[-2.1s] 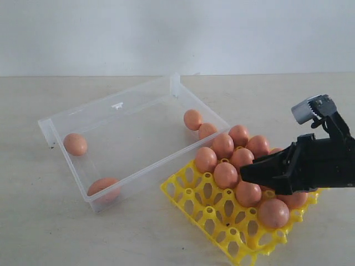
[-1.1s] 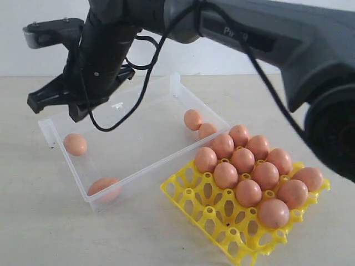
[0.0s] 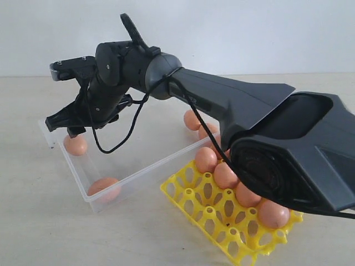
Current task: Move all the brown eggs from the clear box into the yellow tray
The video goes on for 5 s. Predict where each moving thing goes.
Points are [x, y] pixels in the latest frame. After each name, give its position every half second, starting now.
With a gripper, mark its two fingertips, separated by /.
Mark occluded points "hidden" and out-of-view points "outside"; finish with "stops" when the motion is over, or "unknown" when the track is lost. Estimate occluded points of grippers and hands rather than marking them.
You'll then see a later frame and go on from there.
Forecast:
brown egg: [75, 145] [75, 145] [83, 141] [84, 134] [85, 103] hidden hidden [174, 129] [175, 164] [182, 163] [184, 161]
robot's right gripper: [68, 134]/[92, 125] [62, 134]/[86, 126] [68, 148]/[89, 140] [71, 149]/[93, 143] [56, 99]/[81, 91] [16, 63]/[46, 51] [126, 60]/[151, 61] [160, 136]/[170, 133] [164, 175]/[178, 163] [170, 173]/[185, 161] [173, 172]/[188, 160]

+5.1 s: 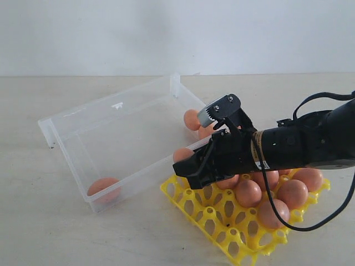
brown egg: [185, 160] [186, 170] [187, 176] stops
brown egg: [193, 120] [193, 120] [193, 120] [193, 120] [193, 120] [189, 121] [182, 123] [179, 125] [183, 82] [207, 93] [226, 159]
robot's right gripper: [173, 172]/[188, 160] [172, 171]/[188, 159] [164, 149]/[181, 137] [152, 42]/[152, 42] [157, 112]/[166, 105] [171, 131]/[197, 115] [169, 134]/[194, 119] [167, 130]/[187, 121] [112, 104]/[137, 93] [189, 88]/[198, 89] [218, 185]/[225, 166]

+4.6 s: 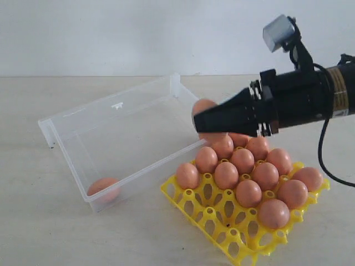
brown egg: [187, 176] [187, 176] [187, 176] [187, 176] [187, 175] [188, 172] [188, 168] stops
brown egg: [209, 120] [230, 169] [219, 172] [209, 175] [203, 177] [201, 178] hidden [206, 186] stops
robot's right gripper: [193, 120]/[200, 116] [218, 183]/[225, 163] [194, 183]/[203, 163] [194, 184]/[204, 164] [189, 191]/[199, 172] [188, 189]/[199, 170] [185, 186]/[199, 163] [138, 57]/[148, 44] [103, 67]/[103, 67] [74, 124]/[80, 116] [80, 164]/[94, 144]

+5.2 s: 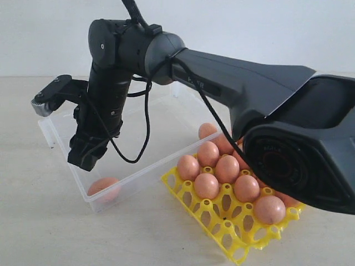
brown egg: [104, 190] [104, 190] [104, 190] [104, 190] [104, 190] [104, 190] [104, 190] [104, 190] [100, 185] hidden [98, 134]
robot's right gripper: [82, 168]/[96, 147] [88, 177]/[101, 156] [58, 123]/[61, 121] [135, 65]/[135, 65] [106, 11]/[106, 11] [217, 101]/[217, 101] [98, 159]/[103, 153] [100, 182]/[108, 155] [105, 192]/[112, 165] [103, 182]/[113, 160] [81, 144]/[103, 131]

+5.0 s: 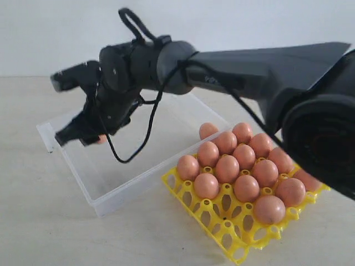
brown egg: [98, 134] [129, 95] [230, 126] [229, 176] [228, 182] [225, 187] [227, 193] [228, 200] stops
robot's right gripper: [81, 144]/[103, 131] [103, 101]/[133, 94] [206, 134]/[220, 122] [214, 195]/[227, 181] [211, 201]/[225, 189] [208, 199]/[222, 185] [204, 199]/[223, 181] [189, 100]/[210, 89] [170, 37]/[171, 37] [159, 109]/[164, 106] [167, 127]/[190, 115]

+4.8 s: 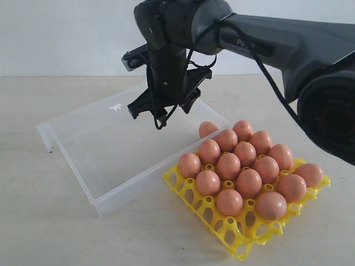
brown egg: [209, 131] [209, 131] [209, 131] [209, 131] [207, 130] [210, 124] [228, 101] [247, 77] [257, 89] [253, 154] [250, 196]
robot's right gripper: [161, 123]/[183, 110] [173, 128]/[196, 117] [176, 128]/[198, 117] [190, 142]/[219, 122] [186, 143]/[216, 124] [192, 144]/[212, 130] [153, 106]/[175, 100] [128, 104]/[154, 98] [259, 131]/[268, 127] [249, 190]/[266, 182] [242, 206]/[259, 186]

